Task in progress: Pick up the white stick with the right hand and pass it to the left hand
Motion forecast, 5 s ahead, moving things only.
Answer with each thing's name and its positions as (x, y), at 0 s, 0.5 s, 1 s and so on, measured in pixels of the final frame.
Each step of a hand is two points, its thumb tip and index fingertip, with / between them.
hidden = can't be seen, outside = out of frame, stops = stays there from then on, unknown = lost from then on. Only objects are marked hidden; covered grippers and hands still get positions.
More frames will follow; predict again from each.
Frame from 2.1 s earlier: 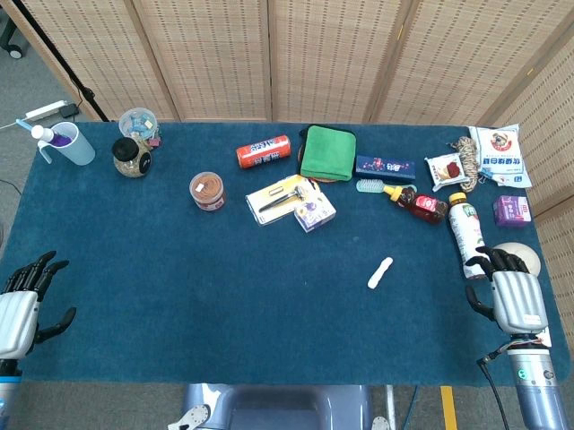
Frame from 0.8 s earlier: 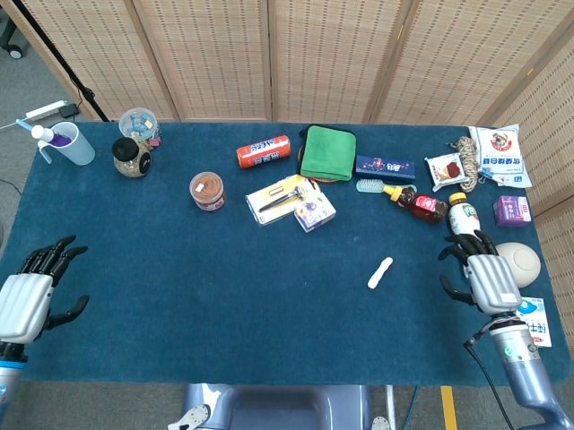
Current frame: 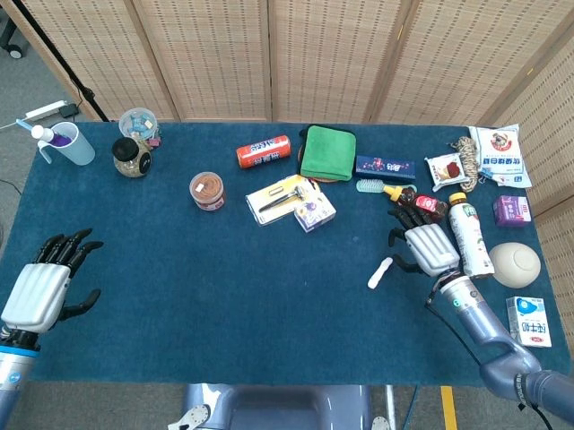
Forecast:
white stick: (380, 272) (380, 272) (380, 272) (380, 272) (379, 272) (376, 272) (377, 274) (378, 271) (371, 267) (358, 265) (343, 266)
left robot hand: (99, 291)/(102, 244) (98, 293)/(101, 246) (98, 294)/(101, 247) (98, 294)/(101, 247) (97, 293)/(99, 246) (95, 292)/(99, 246) (95, 291)/(98, 245) (111, 292)/(118, 249) (151, 290)/(162, 256) (193, 288)/(207, 263) (222, 286)/(234, 266)
right robot hand: (395, 256)/(391, 245) (390, 261)/(385, 250) (391, 264)/(384, 255) (391, 265)/(385, 256) (389, 266)/(384, 257) (385, 268)/(379, 258) (386, 271)/(381, 262) (387, 270)/(384, 261) (381, 268)/(379, 258) (369, 267)/(369, 258) (355, 270)/(354, 260)

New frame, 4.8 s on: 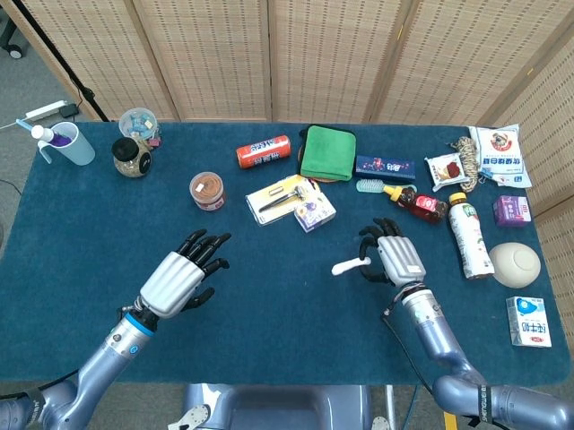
white stick: (351, 265) (334, 268) (320, 267) (312, 271) (303, 275) stops
left robot hand: (213, 289)/(227, 266) (232, 282)/(243, 266) (251, 281)/(262, 266) (270, 283)/(281, 269) (284, 283)/(295, 271) (288, 285)/(297, 272) (290, 286)/(297, 274) (290, 286)/(296, 276) (290, 285)/(296, 276) stops
right robot hand: (363, 268)/(362, 259) (345, 271)/(345, 262) (331, 271)/(333, 262) (322, 275)/(325, 267) (314, 280)/(317, 271) (313, 282)/(316, 274) (313, 283)/(316, 275) (312, 284)/(317, 277) (313, 285)/(319, 279) stops

